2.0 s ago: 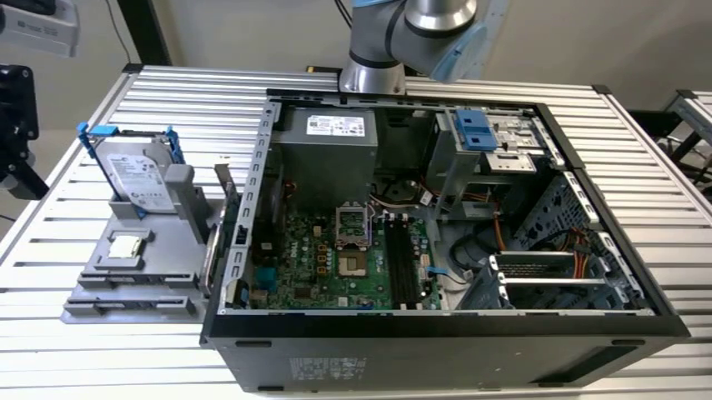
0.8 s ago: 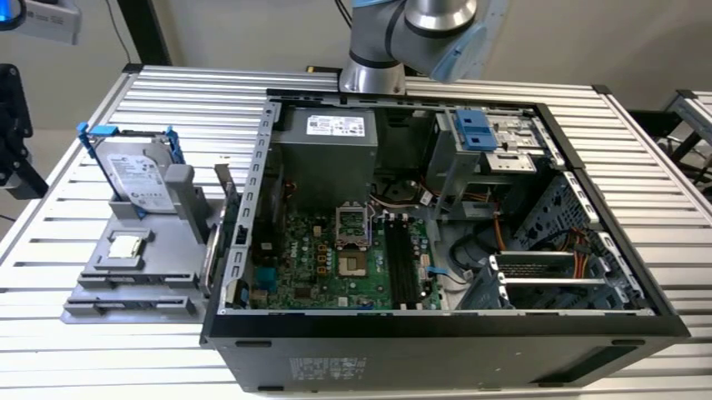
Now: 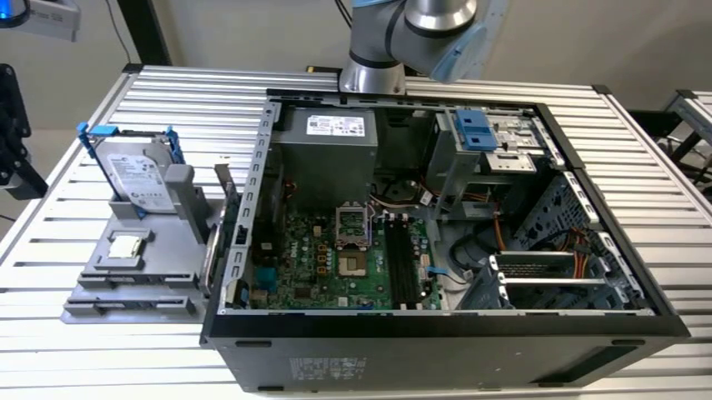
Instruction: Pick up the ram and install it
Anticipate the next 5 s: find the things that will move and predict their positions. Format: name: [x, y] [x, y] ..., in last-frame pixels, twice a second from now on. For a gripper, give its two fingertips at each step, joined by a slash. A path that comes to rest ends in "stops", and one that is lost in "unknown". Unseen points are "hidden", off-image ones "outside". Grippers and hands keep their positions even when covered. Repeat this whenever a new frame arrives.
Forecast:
gripper: [37, 193]/[37, 193] [38, 195]/[38, 195] [40, 197]/[40, 197] [43, 200]/[43, 200] [47, 203]/[47, 203] [50, 205]/[50, 205] [52, 207]/[52, 207] [54, 209]/[54, 209] [57, 212]/[57, 212] stops

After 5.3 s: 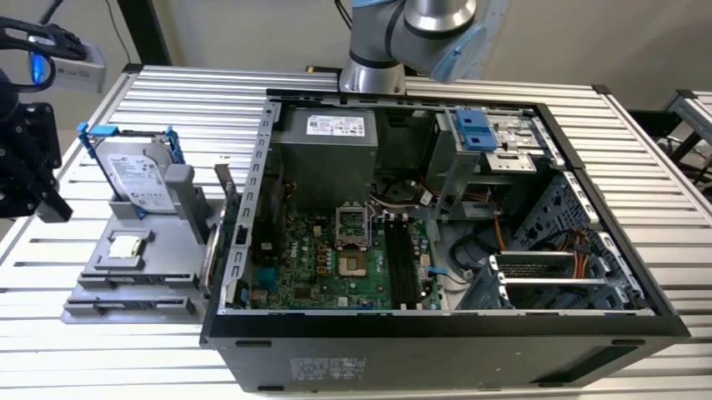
gripper: [62, 217]/[62, 217] [64, 218]/[64, 218] [65, 220]/[65, 220] [67, 222]/[67, 222] [70, 225]/[70, 225] [74, 229]/[74, 229] [77, 234]/[77, 234] [81, 239]/[81, 239] [84, 244]/[84, 244] [86, 249]/[86, 249] [88, 255]/[88, 255]

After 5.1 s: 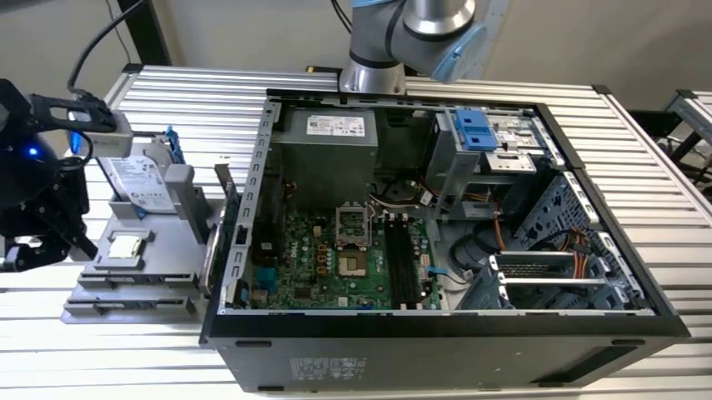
gripper: [88, 256]/[88, 256] [88, 263]/[88, 263] [88, 269]/[88, 269] [87, 272]/[87, 272] [87, 272]/[87, 272] [96, 232]/[65, 306] [96, 232]/[65, 306] [98, 234]/[67, 307] [101, 238]/[71, 310] [103, 241]/[75, 313] [107, 242]/[79, 312]

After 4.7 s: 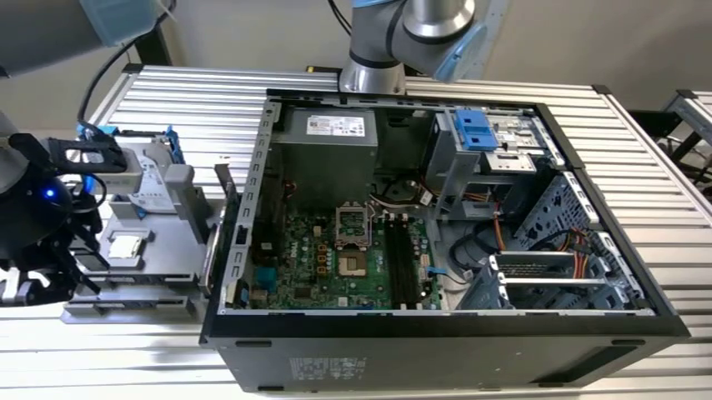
gripper: [105, 241]/[76, 313] [108, 243]/[81, 313] [111, 246]/[84, 315] [113, 249]/[87, 318] [116, 251]/[90, 320] [118, 254]/[92, 322] [120, 257]/[95, 324] [122, 259]/[97, 327] [124, 262]/[99, 329] [126, 264]/[102, 330] [128, 266]/[104, 332]

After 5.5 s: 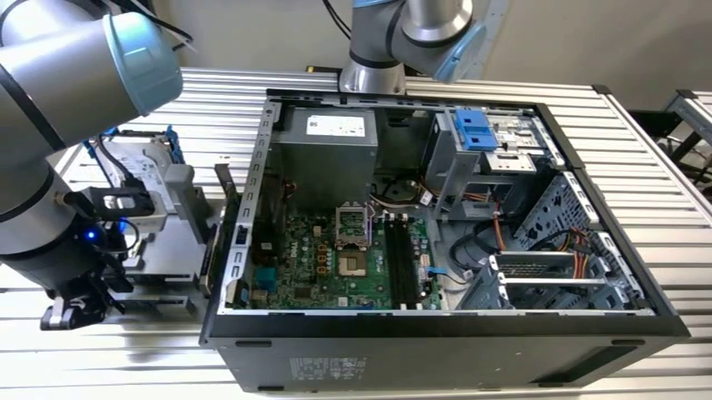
RAM stick: [128, 303] [128, 302] [128, 301] [128, 300] [128, 300] [125, 297] [120, 291] [114, 286] [109, 280] stops
gripper: [128, 266]/[104, 332] [123, 293]/[117, 308] [121, 301]/[121, 301] [121, 301]/[121, 301] [121, 301]/[121, 301] [121, 300]/[121, 301] [117, 296]/[117, 296] [112, 291]/[112, 291] [104, 282]/[104, 282] stops

